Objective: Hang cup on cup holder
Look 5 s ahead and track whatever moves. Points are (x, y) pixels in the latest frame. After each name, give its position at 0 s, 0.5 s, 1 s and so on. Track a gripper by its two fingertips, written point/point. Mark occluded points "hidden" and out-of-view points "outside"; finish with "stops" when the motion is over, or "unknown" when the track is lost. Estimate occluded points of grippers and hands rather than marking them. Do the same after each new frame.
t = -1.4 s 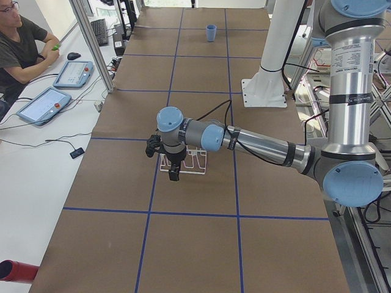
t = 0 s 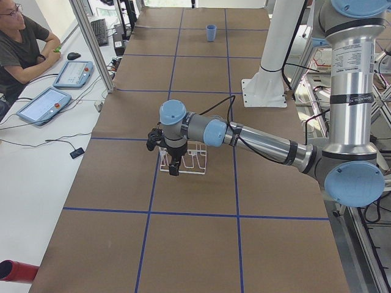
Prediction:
light blue cup: (211, 33) (211, 33) (211, 33) (211, 33) (211, 33) (211, 33) (211, 33) (211, 33) (208, 31) (205, 30) (195, 30)
robot's left gripper: (176, 174)/(182, 156) (176, 174)/(182, 156) (176, 173)/(182, 155) (177, 171)/(183, 153) (179, 170)/(185, 152) (180, 170)/(186, 152) (180, 170)/(186, 152) (180, 170)/(186, 152) (180, 170)/(186, 152) (177, 166)/(183, 148) (166, 143)/(174, 127)
robot's right gripper: (192, 8)/(191, 3) (192, 8)/(191, 3) (193, 11)/(192, 6) (199, 14)/(197, 10) (206, 20)/(202, 16) (210, 25)/(206, 21) (211, 28)/(207, 24) (210, 29)/(208, 27) (208, 27)/(208, 27) (204, 25)/(204, 25) (191, 26)/(191, 26)

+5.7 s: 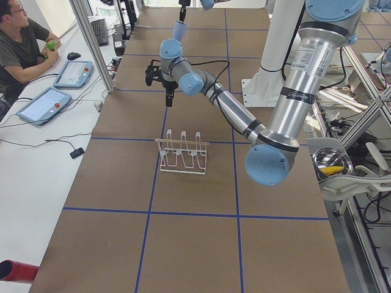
light blue cup: (179, 31) (182, 33) (186, 34) (189, 35) (193, 32) (194, 29) (195, 26) (199, 25) (201, 24) (203, 23) (205, 22)
robot's left gripper: (170, 105)/(172, 90) (174, 88)/(173, 73) (178, 80)/(176, 63) (183, 69)/(181, 52) (186, 57)/(181, 40) (185, 51)/(179, 35) (192, 46)/(185, 31) (198, 42)/(191, 28) (201, 40)/(192, 26) (206, 38)/(197, 24) (210, 36)/(201, 23)
robot's right gripper: (180, 28)/(180, 28) (180, 34)/(180, 34) (184, 36)/(184, 36) (190, 37)/(191, 37) (195, 35)/(195, 35) (197, 31)/(197, 31) (197, 30)/(197, 31) (201, 29)/(201, 30) (203, 29)/(203, 30) (204, 27)/(205, 28) (207, 26)/(207, 27)

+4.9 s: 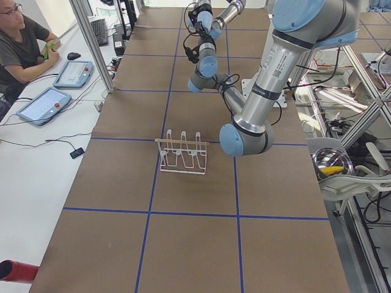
light blue cup: (205, 22) (207, 22) (208, 22) (209, 22) (202, 27) (191, 34) (170, 59) (148, 86) (149, 104) (157, 118) (164, 123)
robot's left gripper: (209, 36)/(201, 23) (211, 35)/(203, 22) (212, 34)/(204, 21) (212, 33)/(206, 23) (212, 32)/(205, 22) (195, 44)/(191, 33) (175, 68)/(173, 55) (151, 92)/(150, 79) (146, 112)/(149, 101) (156, 119)/(159, 108) (162, 124)/(166, 114)
robot's right gripper: (206, 26)/(207, 27) (209, 26)/(209, 27) (210, 27)/(210, 28) (209, 25)/(211, 29) (203, 16)/(208, 31) (198, 15)/(199, 29) (190, 16)/(189, 26) (185, 19)/(183, 24) (180, 18)/(178, 16) (181, 15)/(178, 12) (184, 14)/(181, 10)

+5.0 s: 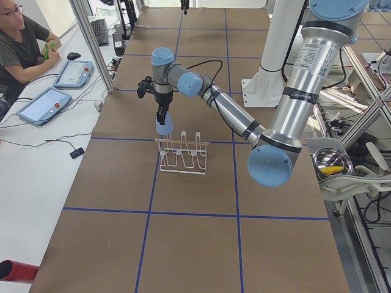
light blue cup: (164, 123) (167, 126) (169, 130) (170, 133) (169, 136) stops
robot's left gripper: (163, 124)/(166, 114) (165, 127)/(168, 117) (167, 131)/(170, 122) (169, 134)/(172, 125) (168, 136)/(171, 126) (166, 135)/(171, 122) (156, 140)/(163, 126) (155, 167)/(164, 151) (158, 174)/(167, 157) (162, 173)/(169, 154) (165, 177)/(171, 157)
robot's right gripper: (184, 14)/(181, 10) (185, 14)/(182, 9) (185, 14)/(182, 9) (185, 14)/(182, 10) (185, 14)/(182, 10) (185, 14)/(182, 10) (181, 9)/(178, 4) (181, 0)/outside (182, 2)/outside (183, 4)/outside (188, 6)/(186, 1)

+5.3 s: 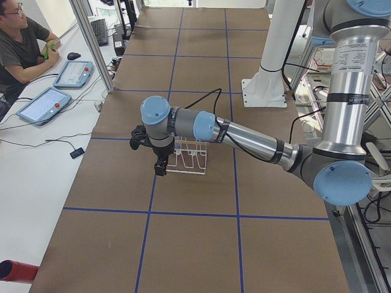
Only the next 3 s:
robot's left gripper: (164, 174)/(171, 154) (175, 182)/(181, 162) (179, 187)/(185, 167) stops

